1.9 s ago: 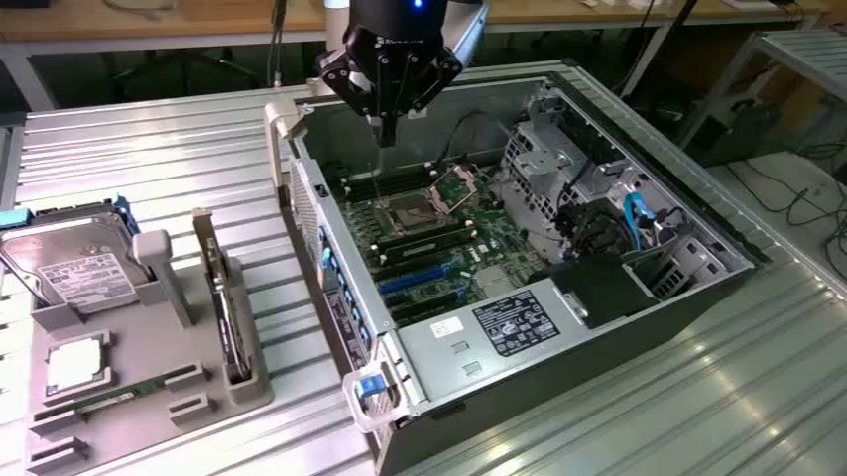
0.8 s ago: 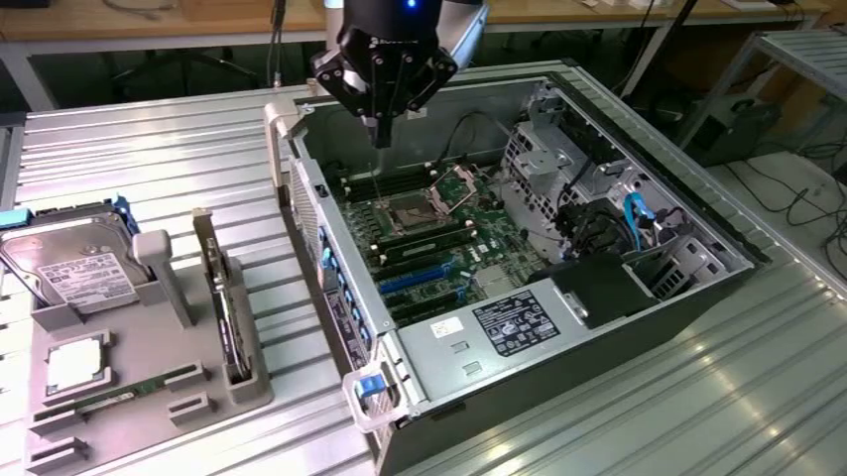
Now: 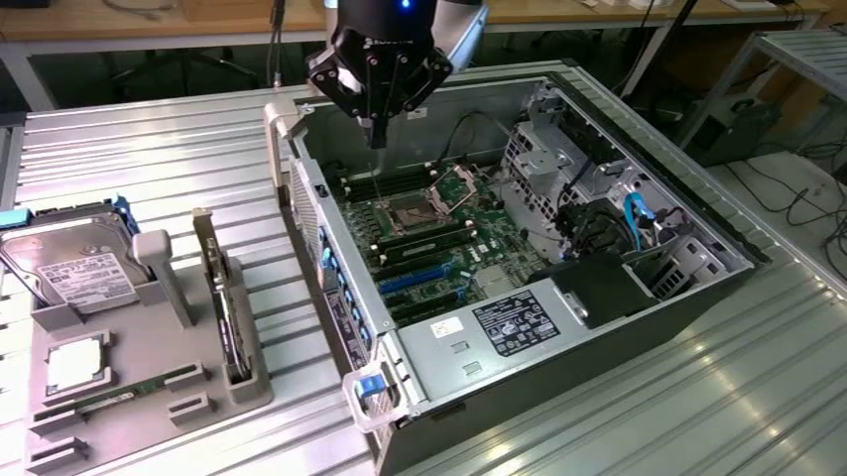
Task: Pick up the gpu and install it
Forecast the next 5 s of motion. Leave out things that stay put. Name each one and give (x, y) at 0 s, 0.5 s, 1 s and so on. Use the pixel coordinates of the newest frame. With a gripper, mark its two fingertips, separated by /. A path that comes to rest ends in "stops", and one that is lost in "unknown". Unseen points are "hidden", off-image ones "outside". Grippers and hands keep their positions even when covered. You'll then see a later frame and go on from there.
gripper: (376, 142)/(375, 142) (373, 143)/(372, 143) (369, 143)/(369, 143) (366, 144)/(366, 144) (362, 144)/(362, 145) (359, 146)/(358, 146) (356, 149)/(355, 149) (349, 152)/(349, 152) (341, 154)/(341, 154) (333, 150)/(333, 150) (320, 154)/(320, 154)

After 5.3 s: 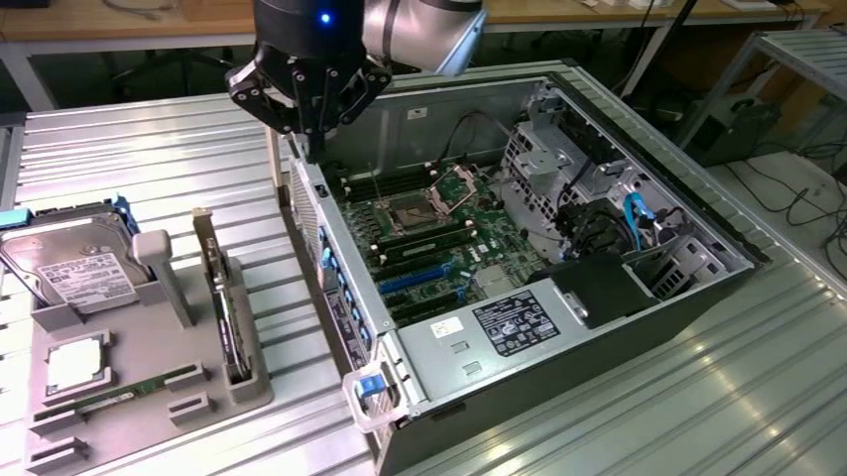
gripper: (313, 157)/(312, 157) (302, 160)/(301, 160) (298, 165)/(297, 166) (282, 172)/(281, 172) (271, 174)/(270, 174) (262, 176)/(261, 176) (248, 179)/(248, 179) (239, 181)/(238, 181) (230, 183)/(229, 183) (219, 185)/(218, 185) (208, 187)/(207, 188)

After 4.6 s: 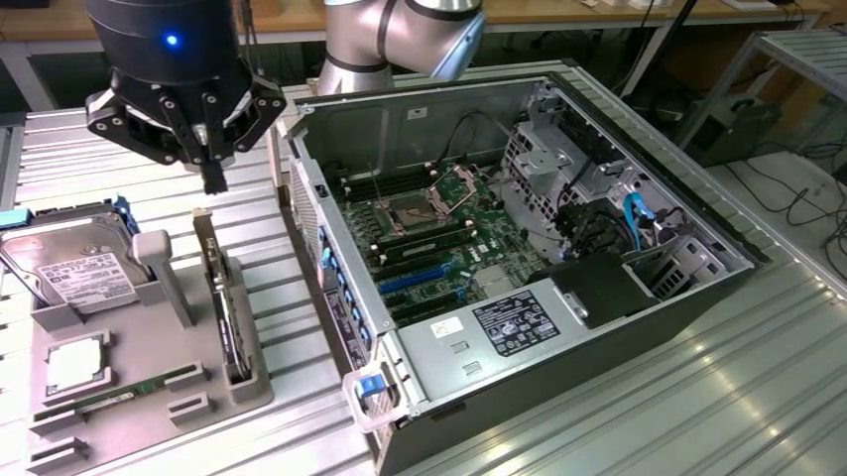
gripper: (217, 185)/(216, 186) (205, 188)/(205, 188) (192, 191)/(191, 191) (181, 198)/(180, 198) (182, 212)/(182, 212) (183, 216)/(182, 216) (183, 216)/(182, 216) (183, 216)/(182, 216) (186, 216)/(179, 217) (202, 212)/(162, 220) (217, 206)/(144, 221)

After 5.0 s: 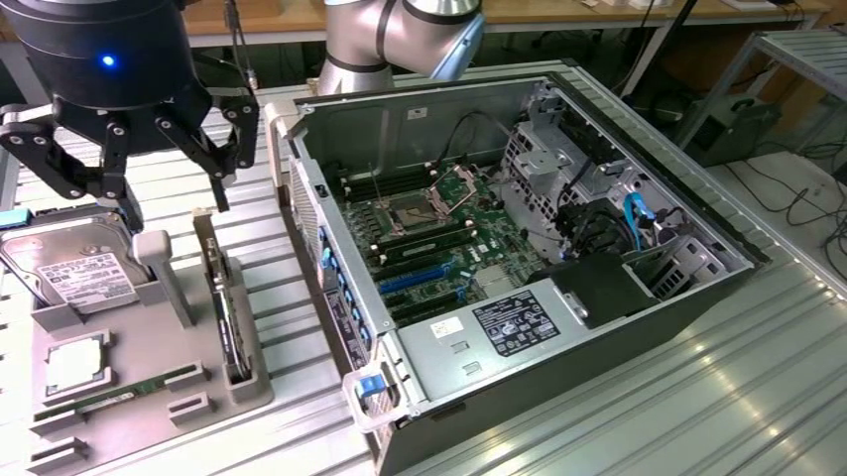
gripper: (217, 206)/(144, 221) (222, 209)/(146, 225) (222, 210)/(147, 226) (222, 211)/(148, 227) (223, 214)/(149, 231) (225, 219)/(152, 235) (226, 224)/(154, 240) (227, 228)/(156, 244) (229, 234)/(159, 250) (231, 241)/(162, 258) (233, 248)/(166, 265)

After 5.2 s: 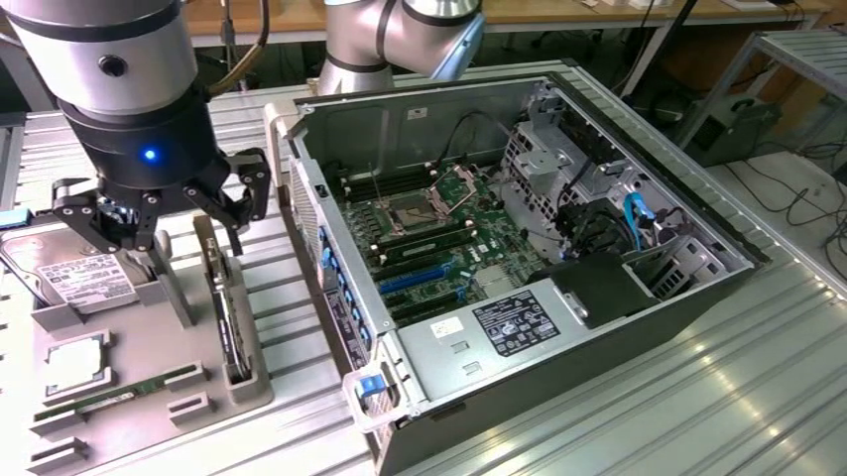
gripper: (233, 250)/(166, 267) (235, 254)/(168, 271) (237, 262)/(172, 278) (238, 268)/(175, 284) (240, 273)/(178, 290) (242, 280)/(181, 296) (243, 285)/(183, 301) (245, 291)/(187, 308) (247, 296)/(189, 313) stops

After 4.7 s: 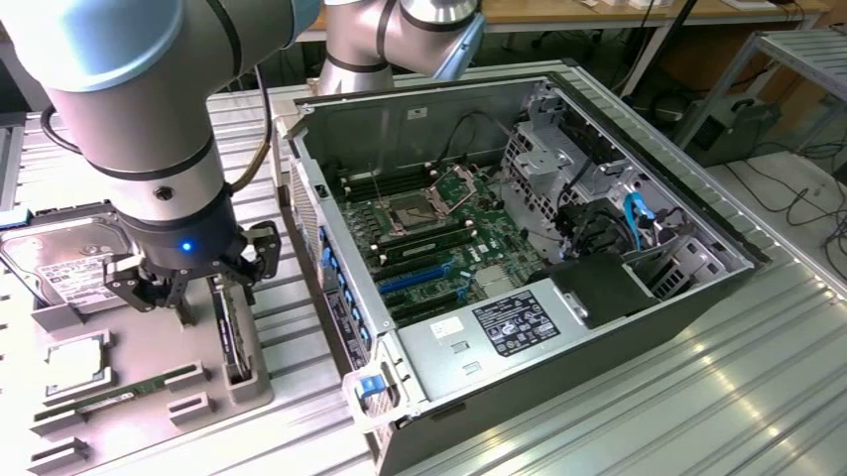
gripper: (248, 300)/(191, 316) (248, 300)/(191, 316) (248, 300)/(191, 316) (248, 301)/(192, 317) (248, 301)/(192, 317) (249, 304)/(193, 320) (250, 308)/(195, 324) (251, 310)/(196, 326) (251, 312)/(196, 327) (246, 314)/(203, 327) (245, 315)/(204, 326)

